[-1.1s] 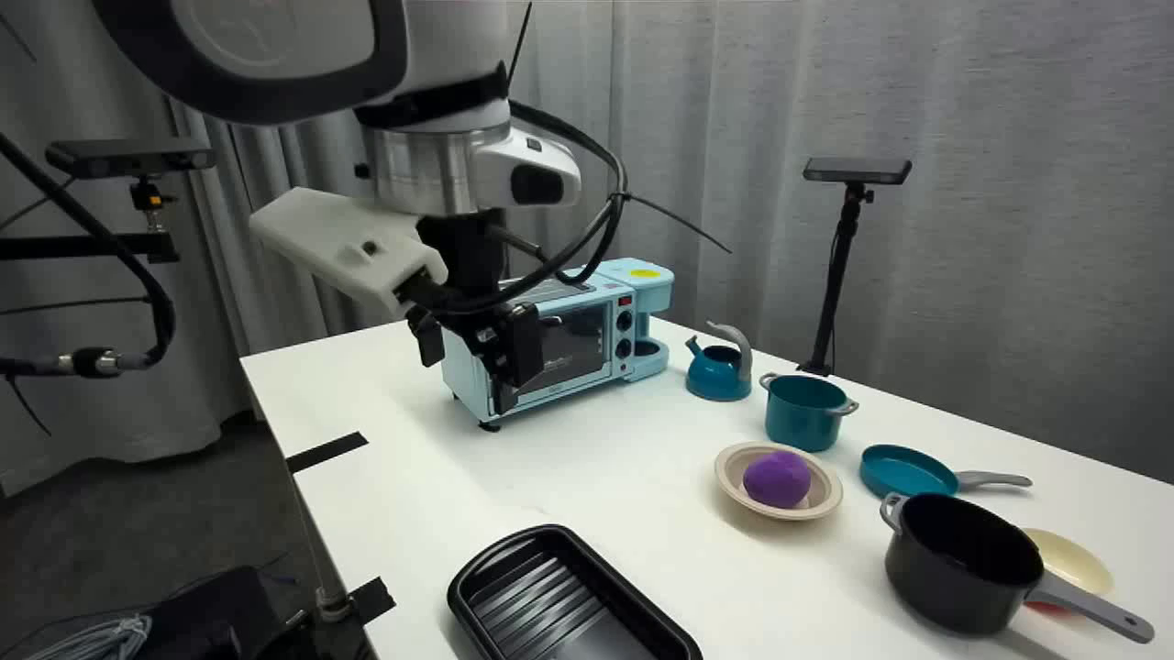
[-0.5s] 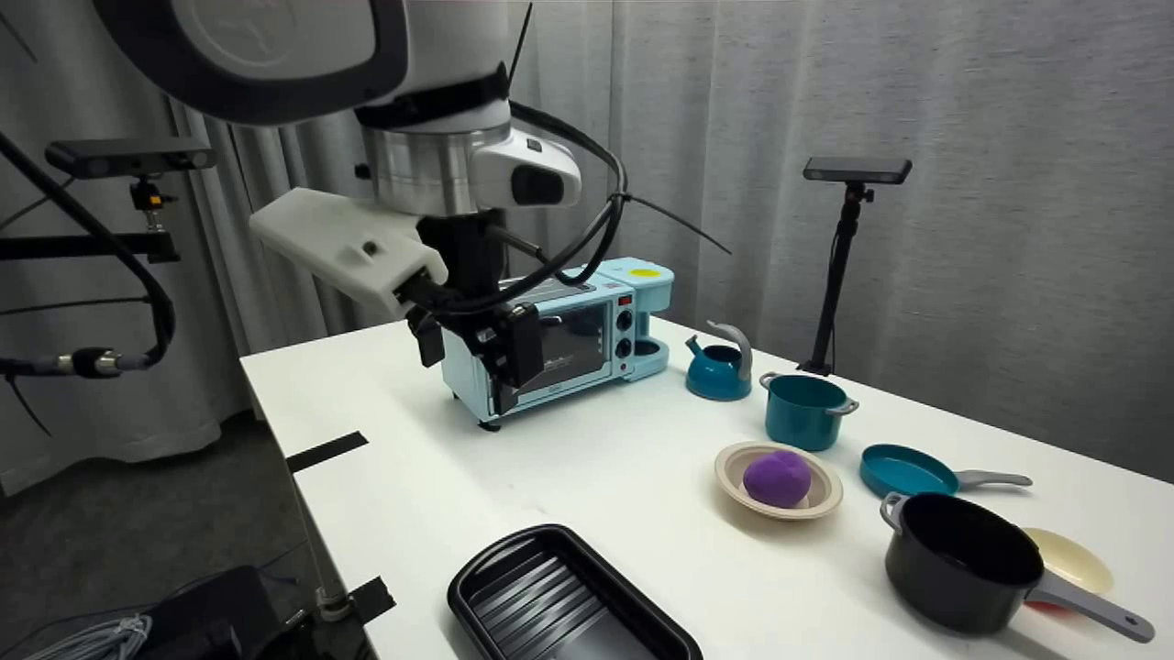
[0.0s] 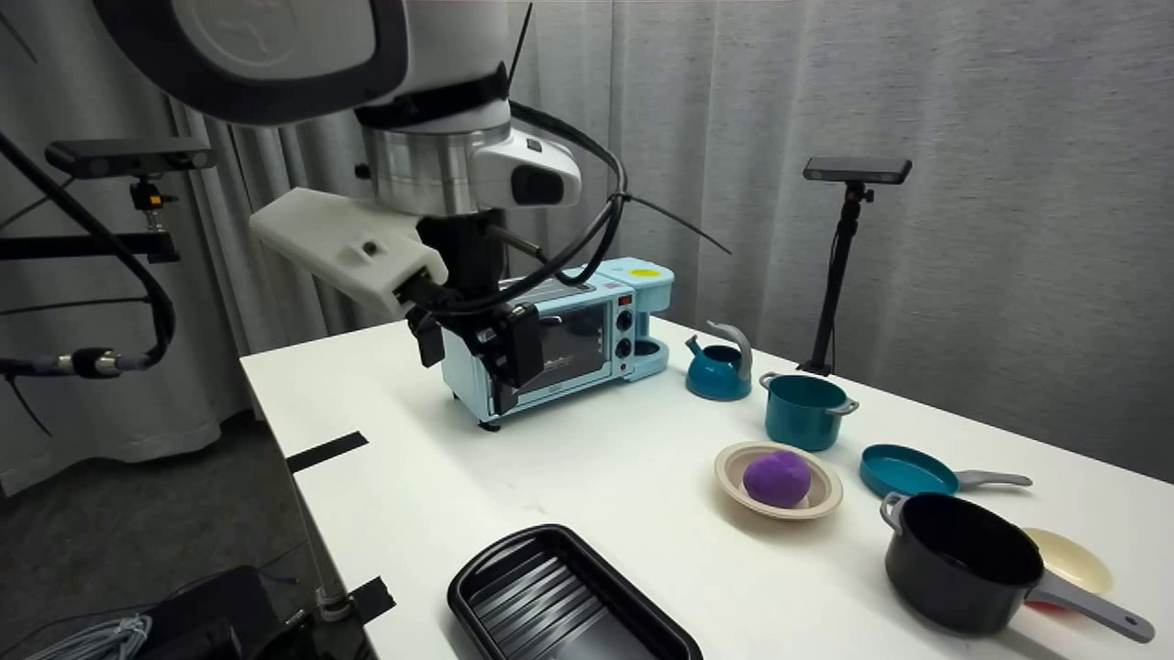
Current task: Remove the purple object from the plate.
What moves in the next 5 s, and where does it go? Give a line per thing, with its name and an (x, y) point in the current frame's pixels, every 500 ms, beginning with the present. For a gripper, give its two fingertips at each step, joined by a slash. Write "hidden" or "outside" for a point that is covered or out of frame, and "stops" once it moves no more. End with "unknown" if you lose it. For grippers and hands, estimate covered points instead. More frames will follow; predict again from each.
purple toy eggplant: (778, 478) (778, 478) (778, 478) (778, 478) (778, 478) (778, 478) (778, 478) (774, 463) (759, 418) (730, 378) (654, 376)
gripper: (505, 407)/(438, 365) (505, 407)/(438, 365) (522, 399)/(454, 358) (626, 393)/(559, 358) (712, 423)/(650, 391) (783, 466)/(722, 431) (812, 492)/(754, 454) (816, 489)/(786, 468) (808, 450)/(795, 442) (754, 373)/(742, 366) (668, 376)/(657, 369)

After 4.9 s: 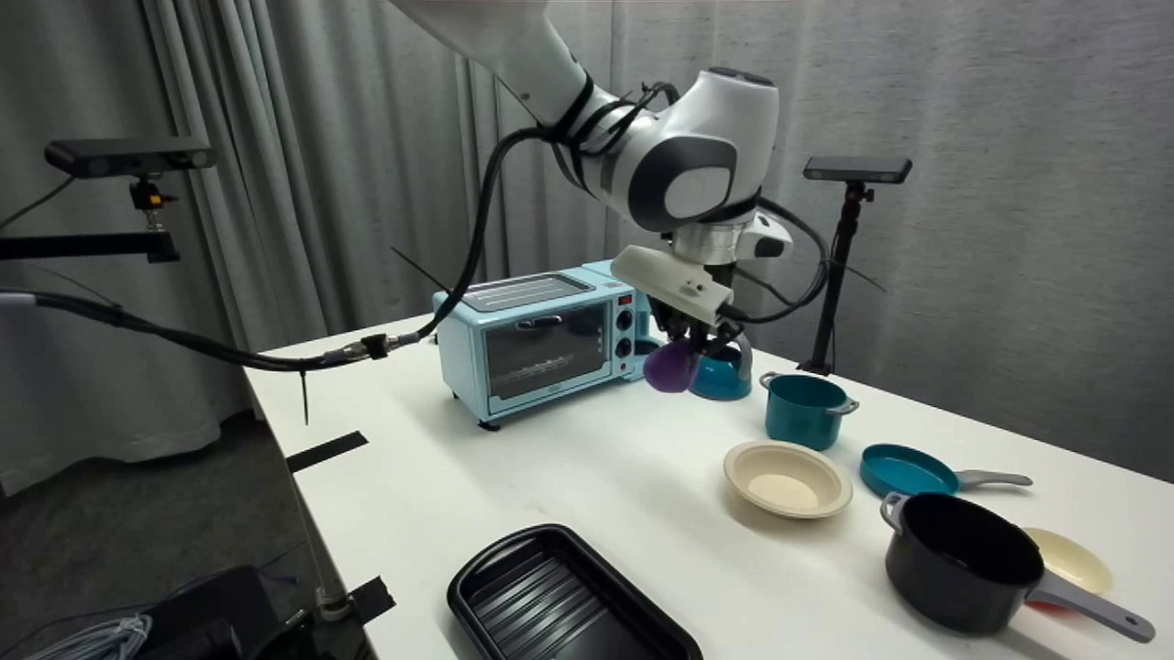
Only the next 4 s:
purple toy eggplant: (671, 365) (607, 407) (569, 464) (557, 473) (545, 483) (535, 480) (525, 475) stops
gripper: (690, 369)/(678, 362) (623, 409)/(612, 402) (587, 465)/(575, 457) (578, 490)/(562, 478) (590, 480)/(544, 450) (585, 425)/(533, 392) (578, 390)/(523, 358) (570, 381)/(513, 349) (569, 380)/(511, 348)

